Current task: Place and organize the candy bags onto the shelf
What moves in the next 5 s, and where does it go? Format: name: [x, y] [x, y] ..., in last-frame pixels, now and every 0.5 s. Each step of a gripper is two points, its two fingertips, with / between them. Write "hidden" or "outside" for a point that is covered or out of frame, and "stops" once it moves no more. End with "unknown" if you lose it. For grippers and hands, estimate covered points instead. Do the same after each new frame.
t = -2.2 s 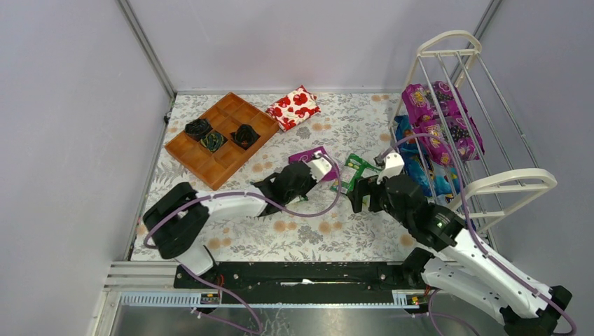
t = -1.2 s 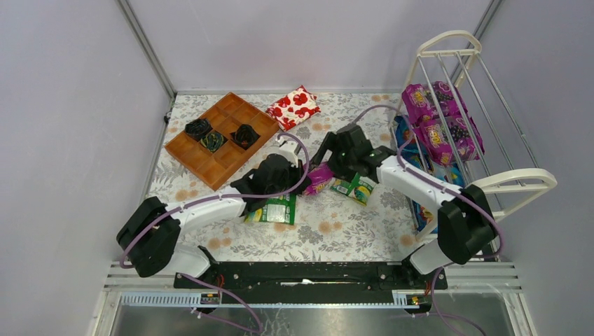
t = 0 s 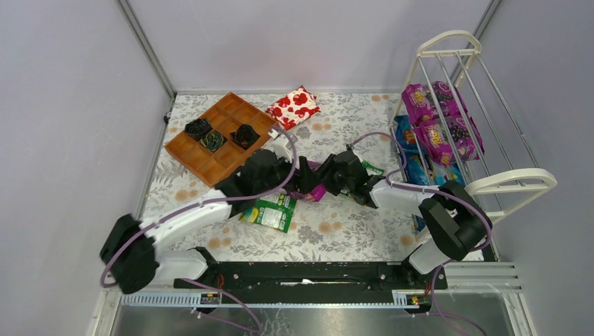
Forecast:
purple candy bag: [309, 181] [319, 180] [350, 167] [403, 157] [420, 172] [386, 175] [356, 187] [326, 199] [310, 204] [313, 199] [318, 193]
robot's left gripper: [304, 174]/[321, 179] [262, 138]/[289, 147] [248, 136]/[277, 148] [250, 140]/[278, 151] [264, 145]/[291, 155] [256, 158]/[282, 158] [248, 183]/[272, 178] [262, 190]/[282, 182] [264, 195]/[282, 184] [256, 201]/[274, 189] [253, 202]/[270, 188]
robot's right gripper: [309, 177]/[319, 184] [317, 178]/[326, 180] [341, 163]/[352, 160] [402, 154]/[414, 149] [405, 164]/[416, 160] [354, 171]/[361, 166] [311, 192]/[329, 176] [295, 195]/[316, 179] [299, 211]/[314, 198] [294, 221]/[304, 211] [300, 212]/[300, 212]

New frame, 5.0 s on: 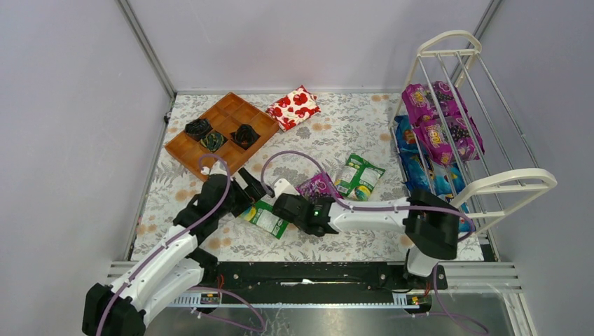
purple candy bag: [318, 192] [317, 195] [311, 200] [313, 202] [314, 204] [314, 203] [312, 201] [313, 198] [315, 196] [320, 198] [321, 198]
robot's left gripper: [253, 201]/[269, 187] [273, 207]/[283, 192] [294, 208]/[301, 193] [309, 200]/[313, 190] [309, 201]/[313, 191] [306, 200]/[310, 192] [302, 199]/[306, 191] [299, 199]/[305, 188] [299, 200]/[304, 188] [306, 207]/[315, 195] [310, 205]/[316, 197]
robot's right gripper: [300, 212]/[300, 212] [302, 207]/[302, 207] [303, 205]/[303, 205] [303, 205]/[305, 203] [304, 194]/[327, 181] [313, 179]/[333, 176] [314, 182]/[327, 182] [319, 181]/[319, 181] [327, 178]/[327, 178] [330, 179]/[330, 179] [333, 181]/[333, 181]

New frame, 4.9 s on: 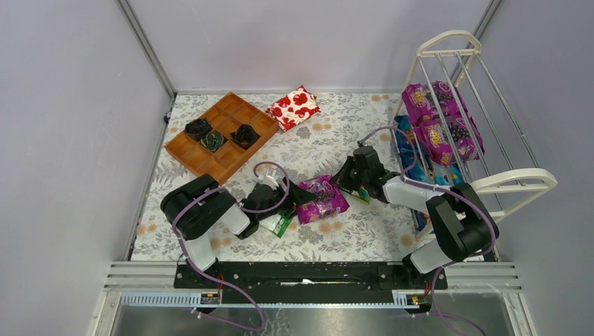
purple candy bag: [321, 199] [322, 197] [329, 187] [356, 169] [397, 159] [426, 159] [447, 164] [459, 170] [464, 177] [469, 184] [468, 187]
robot's left gripper: [309, 205]/[316, 195] [314, 202]/[317, 197] [320, 193]/[322, 190] [353, 168]/[355, 164] [399, 150]/[401, 147] [421, 162]/[423, 159] [445, 163]/[448, 160] [466, 170]/[469, 167] [470, 176]/[473, 173] [462, 185]/[467, 179] [452, 187]/[462, 177]
robot's right gripper: [331, 180]/[331, 180] [334, 179]/[338, 181] [351, 140]/[370, 140] [399, 125]/[431, 124] [439, 132]/[473, 134] [446, 141]/[481, 142] [448, 147]/[484, 149] [449, 149]/[484, 151] [456, 154]/[491, 157] [460, 158]/[496, 161] [460, 159]/[495, 161]

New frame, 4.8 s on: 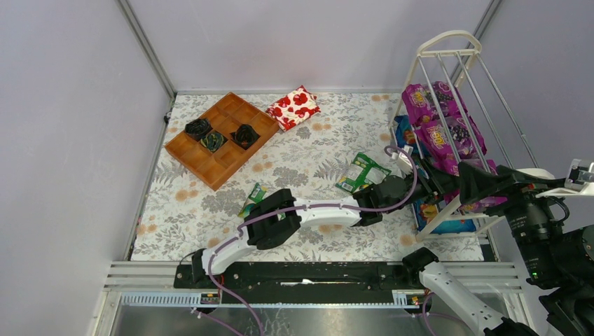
robot's left gripper: [459, 186]/[467, 178] [431, 185]/[444, 176] [325, 145]/[345, 143] [268, 130]/[297, 135] [259, 135]/[289, 141] [260, 136]/[289, 143] [260, 136]/[289, 143] [260, 137]/[289, 144] [260, 137]/[288, 144] [260, 137]/[289, 142] [264, 143]/[292, 146]
robot's right gripper: [461, 159]/[496, 161] [459, 159]/[495, 161] [410, 152]/[445, 144] [369, 142]/[393, 134] [403, 143]/[413, 137] [423, 147]/[432, 142] [427, 149]/[432, 146] [426, 145]/[426, 145] [415, 145]/[425, 141] [359, 144]/[379, 137] [345, 193]/[355, 186]

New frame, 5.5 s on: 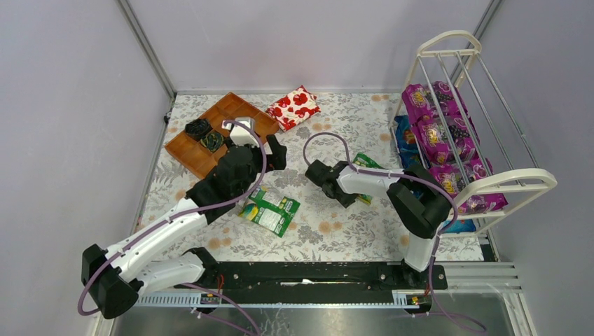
green candy bag: [364, 177] [355, 176] [347, 177] [342, 180] [340, 182] [338, 183] [336, 184] [333, 180] [334, 174] hidden [450, 48]
robot's left gripper: [257, 148]/[284, 146] [242, 158]/[264, 148] [283, 176]/[293, 160] [320, 193]/[325, 182] [325, 187]/[326, 186] [325, 186]/[325, 185] [323, 184]/[323, 183] [304, 178]/[309, 167] [266, 153]/[277, 140] [269, 164]/[281, 156] [286, 178]/[301, 174]
robot's right gripper: [355, 199]/[362, 192] [354, 195]/[354, 195] [336, 198]/[336, 198] [332, 198]/[332, 198] [331, 201]/[335, 199] [324, 204]/[341, 189] [329, 190]/[336, 183] [330, 184]/[333, 181] [339, 167]/[342, 164] [378, 91]/[383, 89] [442, 51]/[447, 50]

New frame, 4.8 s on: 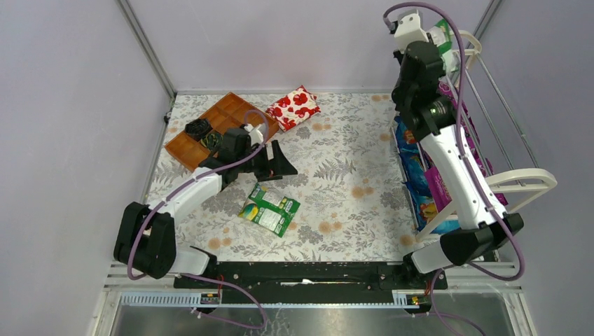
green candy bag: [440, 48] [471, 48] [474, 56] [476, 65] [477, 68] [478, 67] [478, 67] [477, 67] stops
robot's left gripper: [283, 176]/[297, 171] [292, 184]/[307, 181] stops
robot's right gripper: [432, 55]/[437, 53] [461, 50]/[465, 47] [469, 52]/[474, 50] [462, 60]/[468, 58] [441, 57]/[472, 49] [423, 53]/[456, 48] [435, 57]/[462, 53] [437, 64]/[454, 60] [442, 61]/[445, 61] [438, 61]/[440, 61] [424, 61]/[449, 57]

